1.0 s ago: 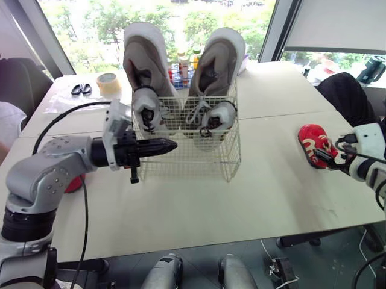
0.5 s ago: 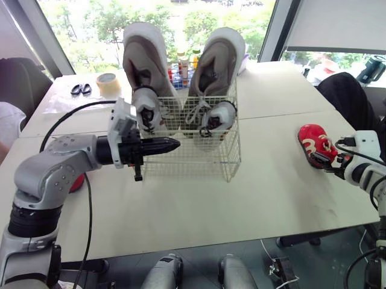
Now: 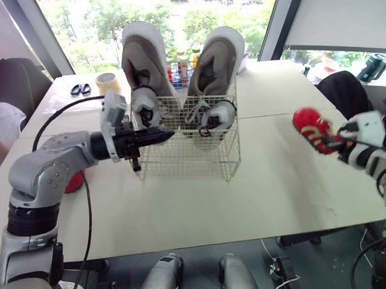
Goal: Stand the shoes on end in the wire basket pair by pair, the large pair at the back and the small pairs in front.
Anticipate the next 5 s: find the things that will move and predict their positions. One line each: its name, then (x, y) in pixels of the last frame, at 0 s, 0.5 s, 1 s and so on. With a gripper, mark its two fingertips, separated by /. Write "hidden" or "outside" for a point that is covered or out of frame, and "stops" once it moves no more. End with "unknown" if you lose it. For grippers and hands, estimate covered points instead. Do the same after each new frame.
small red shoe: (314, 130) (279, 27) (247, 55) (216, 83) (193, 102) (205, 86) (210, 87) (208, 104) (214, 132) (217, 143) (220, 144)
left gripper: (175, 132)/(170, 129) (167, 101)/(162, 92) (166, 102)/(160, 97) (164, 104)/(158, 102) (165, 103)/(158, 105) (173, 94)/(166, 97) (176, 97)/(169, 99) (169, 114)/(161, 111) (162, 124)/(154, 118) (156, 135)/(147, 127) (120, 141)/(108, 133)
right gripper: (323, 141)/(332, 137) (290, 41)/(311, 28) (274, 66)/(291, 46) (257, 92)/(272, 63) (242, 111)/(251, 82) (228, 102)/(231, 100) (215, 88)/(220, 92) (213, 104)/(220, 99) (217, 135)/(219, 122) (223, 155)/(228, 121) (252, 135)/(258, 100)

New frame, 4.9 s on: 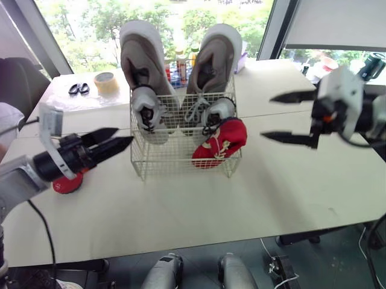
small red shoe: (70, 165) (70, 165) (66, 166) (80, 150) (100, 47) (124, 34) (141, 54) (150, 93) (155, 121) (160, 140) (158, 144)
left gripper: (134, 138)/(119, 129) (65, 156)/(64, 151) (83, 158)/(81, 155) (90, 144)/(86, 141) (106, 40)/(95, 42) (130, 22)/(115, 29) (152, 55)/(129, 61) (159, 96)/(137, 99) (163, 123)/(143, 125) (173, 141)/(140, 135) (167, 155)/(136, 143)
right gripper: (260, 134)/(269, 100) (220, 138)/(215, 98) (222, 149)/(218, 108) (225, 144)/(223, 104) (229, 137)/(229, 99) (223, 139)/(222, 101) (221, 141)/(220, 103) (219, 142)/(217, 104) (218, 143)/(216, 106) (215, 144)/(213, 107) (214, 140)/(213, 105)

